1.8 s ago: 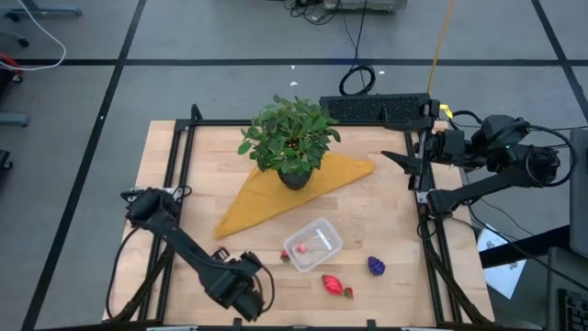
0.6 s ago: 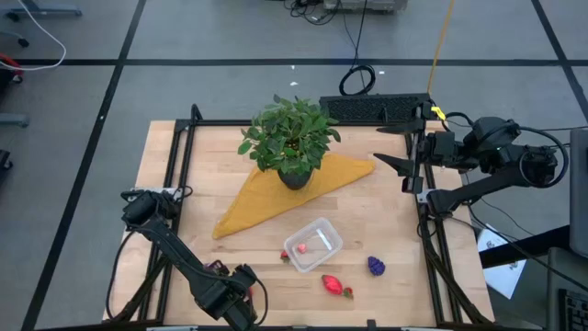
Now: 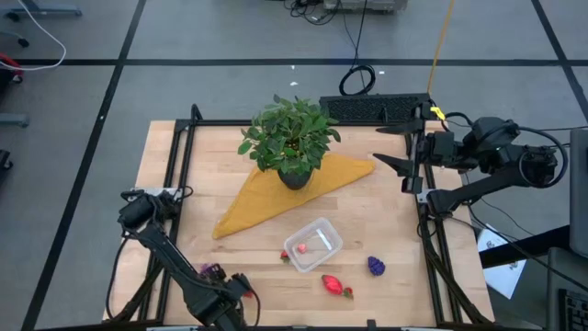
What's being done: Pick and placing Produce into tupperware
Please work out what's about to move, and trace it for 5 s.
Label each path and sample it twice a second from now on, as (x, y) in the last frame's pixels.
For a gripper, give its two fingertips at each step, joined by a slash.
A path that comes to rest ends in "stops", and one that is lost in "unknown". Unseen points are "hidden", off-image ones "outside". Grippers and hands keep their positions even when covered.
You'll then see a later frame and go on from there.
robot's left gripper: (224, 285)/(235, 310) (221, 281)/(218, 310) (225, 270)/(220, 296) (223, 268)/(218, 294) (225, 268)/(220, 294) (226, 268)/(221, 294) (224, 274)/(220, 300) stops
robot's right gripper: (374, 153)/(377, 131) (371, 150)/(374, 128) (368, 150)/(371, 128) (368, 151)/(371, 128) (359, 154)/(362, 132) stops

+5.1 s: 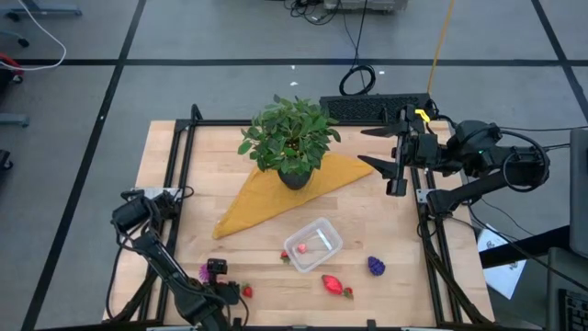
robot's left gripper: (222, 272)/(219, 298) (223, 271)/(220, 297) (222, 276)/(220, 292) (224, 273)/(224, 283) (228, 271)/(228, 279) (240, 264)/(240, 272) (269, 263)/(268, 272) (305, 253)/(306, 262) (315, 247)/(316, 256) (305, 244)/(307, 252) (303, 244)/(305, 252)
robot's right gripper: (359, 154)/(362, 132) (359, 155)/(362, 132) (359, 155)/(361, 132) (359, 155)/(361, 132) (359, 155)/(361, 132) (359, 155)/(361, 132) (359, 155)/(361, 132) (372, 149)/(375, 126) (377, 151)/(379, 129) stops

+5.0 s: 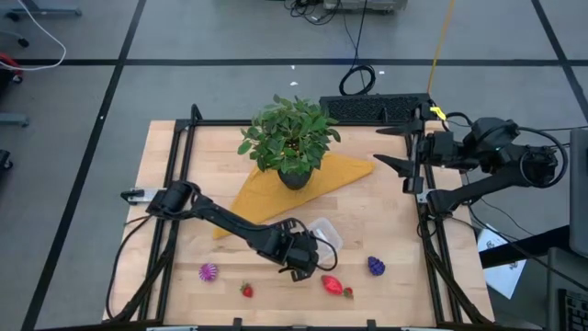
robot's left gripper: (303, 244)/(305, 252) (302, 243)/(304, 251) (301, 243)/(303, 250) (299, 240)/(301, 247) (299, 240)/(301, 247) (299, 239)/(301, 247) (299, 239)/(301, 247) (298, 242)/(301, 249) (297, 237)/(302, 251) (300, 235)/(305, 252) (275, 262)/(279, 280)

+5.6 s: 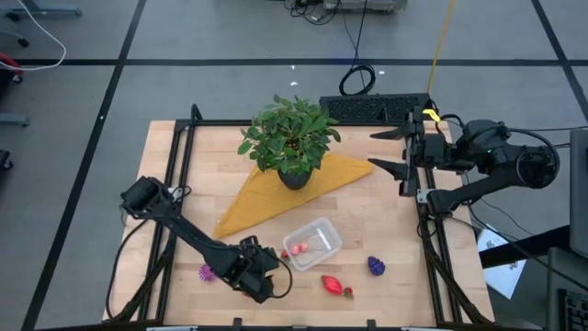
robot's left gripper: (267, 259)/(272, 276) (274, 250)/(279, 269) (276, 246)/(283, 270) (280, 244)/(287, 267) (281, 244)/(288, 266) (280, 244)/(288, 265) (281, 248)/(287, 262) (281, 253)/(285, 261) (280, 255)/(284, 264) (279, 263)/(282, 273) (285, 266)/(288, 276)

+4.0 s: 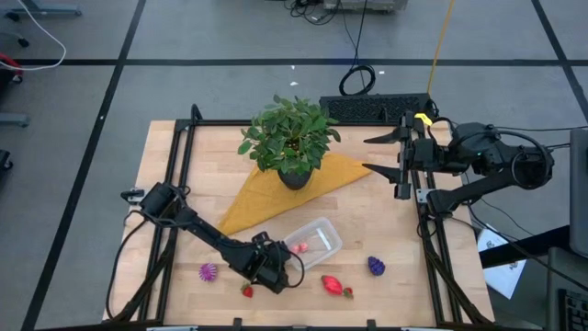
robot's left gripper: (280, 255)/(284, 264) (279, 263)/(282, 273) (285, 266)/(288, 276) (297, 248)/(300, 258) (302, 248)/(306, 257) (302, 245)/(306, 254) (304, 246)/(307, 256) (304, 246)/(307, 255) (303, 244)/(308, 257) (302, 239)/(306, 256) (253, 267)/(259, 284)

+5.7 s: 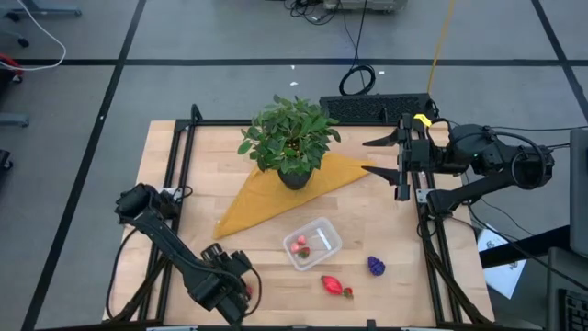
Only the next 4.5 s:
robot's left gripper: (231, 264)/(240, 278) (212, 265)/(223, 277) (214, 270)/(223, 283) (223, 261)/(233, 274) (235, 249)/(245, 264) (230, 251)/(243, 269) (202, 269)/(222, 275) (197, 273)/(218, 280) stops

